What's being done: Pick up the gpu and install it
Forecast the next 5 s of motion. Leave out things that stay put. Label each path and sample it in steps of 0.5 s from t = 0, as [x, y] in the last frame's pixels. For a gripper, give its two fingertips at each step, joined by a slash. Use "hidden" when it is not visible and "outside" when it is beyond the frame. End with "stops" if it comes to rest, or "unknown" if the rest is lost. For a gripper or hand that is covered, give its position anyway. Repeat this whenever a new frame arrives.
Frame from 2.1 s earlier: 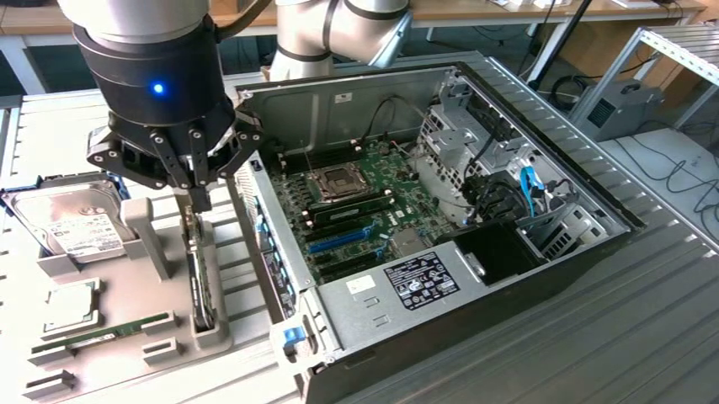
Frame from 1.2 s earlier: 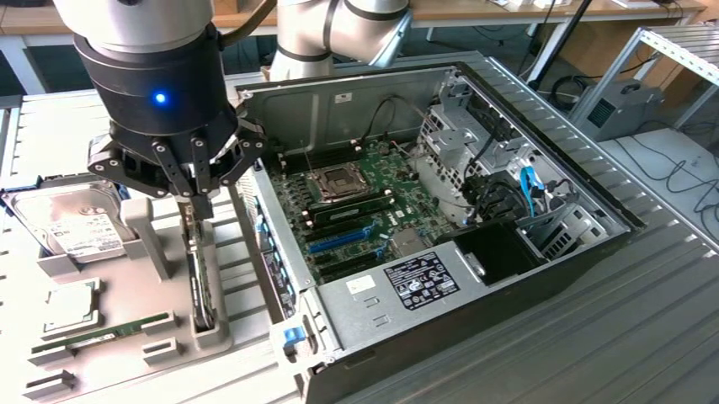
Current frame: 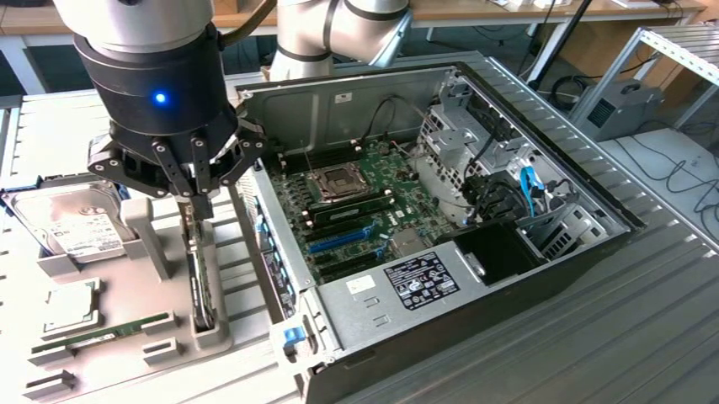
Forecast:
gripper: [206, 213]/[205, 213] [213, 211]/[198, 215] [223, 209]/[188, 216] stops

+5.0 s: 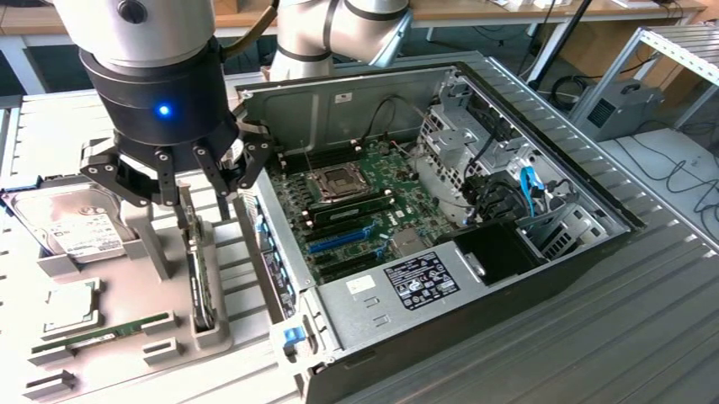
gripper: [225, 214]/[189, 221] [225, 215]/[189, 222] [225, 215]/[189, 222] [225, 216]/[189, 223] [225, 216]/[189, 224] [225, 217]/[190, 224] [225, 218]/[190, 225] [226, 221]/[191, 228] [227, 226]/[193, 234] [228, 232]/[194, 239] [225, 236]/[191, 243]

